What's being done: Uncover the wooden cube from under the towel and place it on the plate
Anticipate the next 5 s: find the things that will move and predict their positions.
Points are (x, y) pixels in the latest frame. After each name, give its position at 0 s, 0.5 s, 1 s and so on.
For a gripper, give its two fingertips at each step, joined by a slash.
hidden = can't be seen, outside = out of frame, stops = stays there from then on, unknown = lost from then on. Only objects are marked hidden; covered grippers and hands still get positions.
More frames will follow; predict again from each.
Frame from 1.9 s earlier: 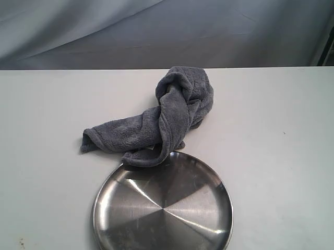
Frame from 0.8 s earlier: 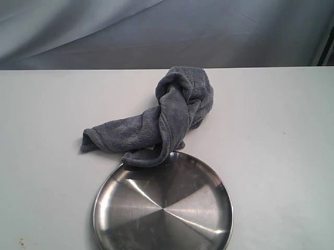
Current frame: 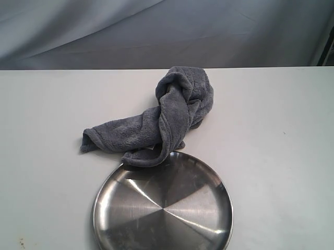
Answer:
robot's right gripper: outside outside outside (226, 34)/(226, 34) outside (259, 33)/(259, 33) (242, 43)/(242, 43) (220, 49)/(220, 49) (193, 70)/(193, 70) (186, 64)/(186, 64) (186, 60)/(186, 60)

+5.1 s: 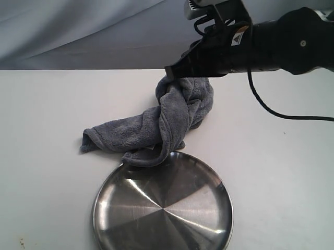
robot's right gripper: (186, 59)/(186, 59) (201, 62)/(201, 62) (170, 103)/(170, 103) (191, 58)/(191, 58) (191, 87)/(191, 87) (134, 68)/(134, 68) (168, 43)/(168, 43) (195, 79)/(195, 79) (155, 76)/(155, 76) (155, 67)/(166, 57) (154, 96)/(182, 72)

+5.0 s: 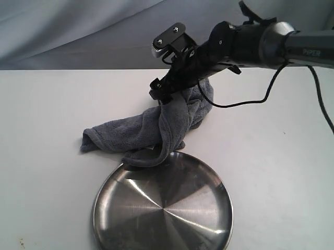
grey towel: (161, 120) (159, 121) (158, 120) (160, 114) (168, 124) (171, 126) (172, 110) (173, 89) (176, 62) (186, 35) (272, 55)
robot's right gripper: (154, 96)/(182, 72) (160, 95)/(179, 81) (168, 81)/(170, 79) (169, 66)/(170, 65) (175, 57)/(176, 55) (176, 48)/(178, 46) (170, 19)/(171, 18) outside outside outside outside

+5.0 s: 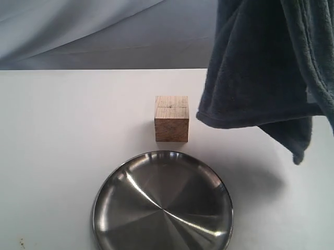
grey towel: (272, 55) (259, 97) (252, 133) (252, 150) (253, 146) (259, 146) (266, 146) (269, 146) stops
robot's right gripper: outside outside (252, 65)/(254, 64) (235, 140)/(249, 131) (228, 121)/(262, 98) (192, 135)/(219, 104) (200, 142)/(202, 138) (261, 128)/(261, 128) (228, 128)/(228, 128) (220, 128)/(234, 118) (212, 121)/(221, 115)

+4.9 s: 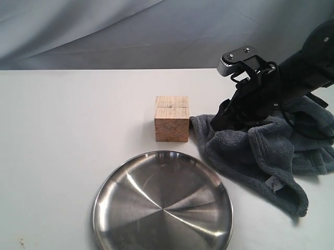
wooden cube: (172, 119) (172, 119) (172, 119) (172, 119) (172, 119) (172, 119) (172, 119) (172, 119) (172, 119) (173, 118) (177, 112)
robot's right gripper: (214, 126)/(228, 117) (205, 109)/(205, 109) (189, 105)/(212, 67) (179, 107)/(205, 77) (157, 101)/(191, 87) (133, 96)/(171, 93) (141, 101)/(180, 94) (142, 98)/(182, 92) (150, 109)/(189, 104) (152, 116)/(187, 111) (156, 114)/(187, 105)

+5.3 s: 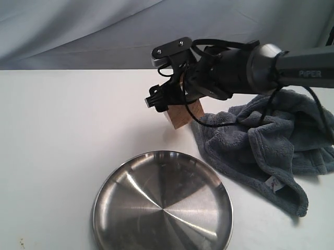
wooden cube: (181, 106) (166, 111) (142, 157) (148, 187) (151, 190) (155, 193) (159, 194) (162, 195) stops
robot's right gripper: (157, 99)/(188, 87) (147, 109)/(173, 85) (128, 166)/(143, 134) (140, 202)/(151, 166) (141, 201)/(152, 165) (146, 206)/(156, 169) (155, 209)/(162, 171) (163, 211)/(169, 173) (157, 190)/(167, 138) (199, 86)/(234, 24) outside

